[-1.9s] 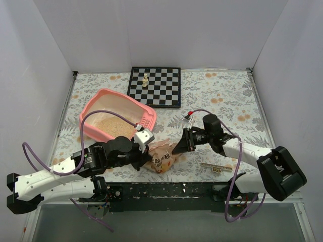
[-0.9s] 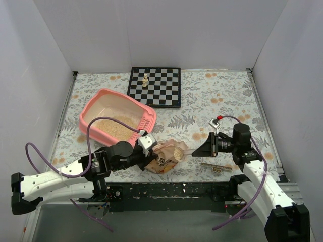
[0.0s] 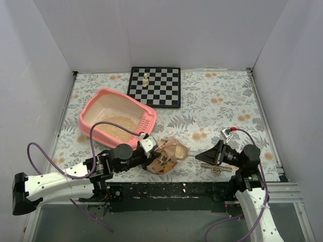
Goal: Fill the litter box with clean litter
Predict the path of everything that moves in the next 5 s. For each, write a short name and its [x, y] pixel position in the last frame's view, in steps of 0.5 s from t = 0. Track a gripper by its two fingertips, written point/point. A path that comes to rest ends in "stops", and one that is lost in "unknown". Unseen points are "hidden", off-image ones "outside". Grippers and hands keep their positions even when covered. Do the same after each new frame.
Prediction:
clear plastic scoop: [186, 153] [187, 153] [187, 152] [188, 151] [189, 150] [188, 147] [188, 141] [188, 132] [185, 120] [168, 117] [145, 106]
robot's left gripper: [160, 152]/[161, 153] [158, 152]/[159, 153] [158, 152]/[159, 153] [157, 151]/[157, 152] [155, 150]/[155, 151] [151, 148]/[152, 149] [151, 148]/[152, 149] [152, 149]/[153, 150] [152, 151]/[152, 152] [150, 151]/[151, 152] [148, 151]/[149, 152]
robot's right gripper: [196, 155]/[196, 156] [197, 156]/[197, 157] [199, 155]/[199, 157] [202, 155]/[202, 157] [203, 155]/[203, 157] [203, 153]/[203, 155] [205, 148]/[205, 150] [203, 138]/[203, 139] [200, 125]/[200, 127] [182, 121]/[182, 123] [159, 105]/[160, 107]

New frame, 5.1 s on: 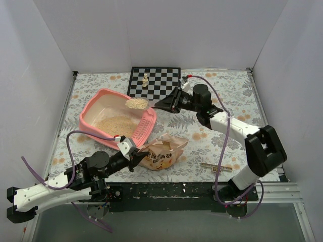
clear plastic scoop: [142, 104] [129, 107] [128, 106] [138, 103] [162, 113] [188, 138] [181, 141] [177, 141] [175, 148] [173, 150] hidden
robot's left gripper: [148, 151]/[149, 152] [146, 150]/[147, 151] [146, 150]/[146, 151] [146, 150]/[147, 151] [148, 149]/[148, 150] [149, 148]/[150, 149] [153, 150]/[154, 151] [151, 152]/[151, 153] [153, 155]/[153, 156] stops
robot's right gripper: [155, 104]/[157, 106] [136, 102]/[139, 103] [134, 106]/[138, 104] [140, 109]/[144, 106] [184, 101]/[188, 98] [199, 145]/[203, 143] [192, 139]/[195, 137] [188, 141]/[191, 139] [180, 152]/[184, 150] [174, 160]/[176, 160] [171, 158]/[172, 158]

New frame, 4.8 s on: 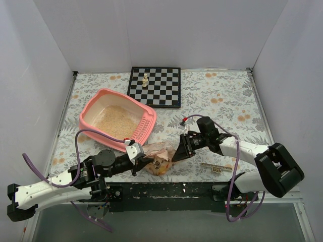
clear plastic scoop: hidden hidden [175, 155] [181, 155] [183, 155] [185, 154] [187, 152] [189, 150] [190, 148] [189, 135] [183, 119]
tan printed litter bag: [159, 158] [160, 158] [164, 157] [166, 156] [166, 156] [166, 156] [165, 156] [164, 155] stops
robot's left gripper: [153, 158]/[154, 159] [155, 155]/[155, 156] [157, 155]/[158, 156] [161, 155]/[162, 156] [162, 154]/[162, 155] [162, 154]/[162, 155] [161, 153]/[162, 154] [159, 151]/[160, 152] [157, 149]/[158, 150] [153, 147]/[154, 148] [153, 148]/[154, 149]
robot's right gripper: [171, 160]/[173, 160] [174, 157]/[175, 157] [183, 157]/[183, 157] [189, 159]/[189, 159] [192, 159]/[192, 160] [195, 158]/[195, 160] [199, 159]/[200, 161] [203, 161]/[204, 163] [205, 160]/[206, 161] [208, 151]/[208, 152] [200, 129]/[199, 131]

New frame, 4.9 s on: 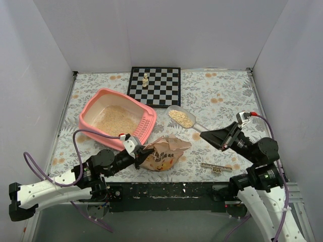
clear plastic scoop: [186, 120] [163, 110] [148, 104] [144, 104] [141, 105] [166, 108] [189, 129] [188, 144] [179, 145] [175, 144] [175, 142]
robot's right gripper: [201, 132]/[201, 133] [182, 117]/[183, 119] [157, 106]/[159, 107] [147, 105]/[151, 106] [145, 110]/[149, 108] [172, 110]/[176, 107] [203, 142]/[207, 140] [200, 151]/[203, 148] [184, 151]/[188, 149] [183, 142]/[187, 141] [182, 138]/[186, 138]

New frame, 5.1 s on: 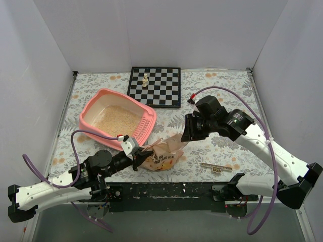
clear plastic scoop: [176, 143] hidden hidden hidden hidden [179, 153] [181, 155] [183, 155] [185, 154] [184, 151] [182, 149]
tan printed litter bag: [163, 153] [163, 155] [160, 159] [160, 160] [163, 159] [164, 158] [164, 158] [165, 159] [165, 158] [163, 157] [162, 156]
robot's left gripper: [153, 151]/[153, 152] [154, 152]/[154, 153] [155, 154]/[156, 155] [157, 155]/[158, 156] [158, 153]/[159, 154] [159, 153]/[160, 154] [160, 153]/[161, 154] [161, 154]/[161, 155] [161, 154]/[161, 155] [156, 151]/[156, 152] [151, 147]/[152, 148]
robot's right gripper: [182, 139]/[186, 139] [172, 149]/[175, 148] [165, 158]/[167, 158] [170, 159]/[171, 159] [181, 154]/[181, 154] [187, 155]/[187, 155] [190, 157]/[191, 158] [193, 158]/[193, 160] [196, 158]/[196, 159] [196, 155]/[197, 157] [197, 154]/[197, 155]

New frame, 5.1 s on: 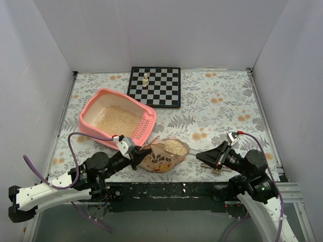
clear plastic scoop: [182, 149] [182, 147] [183, 141] [172, 120] [145, 112] [126, 106] [117, 115] [140, 112] [173, 117] [188, 136] [180, 149]
robot's right gripper: [197, 154]/[197, 155] [199, 154]/[199, 155] [200, 148]/[200, 149] [190, 125]/[190, 127] [161, 114]/[162, 116] [138, 102]/[141, 103] [128, 115]/[131, 113] [138, 113]/[141, 110] [178, 109]/[182, 106] [204, 144]/[208, 142] [191, 150]/[194, 148]

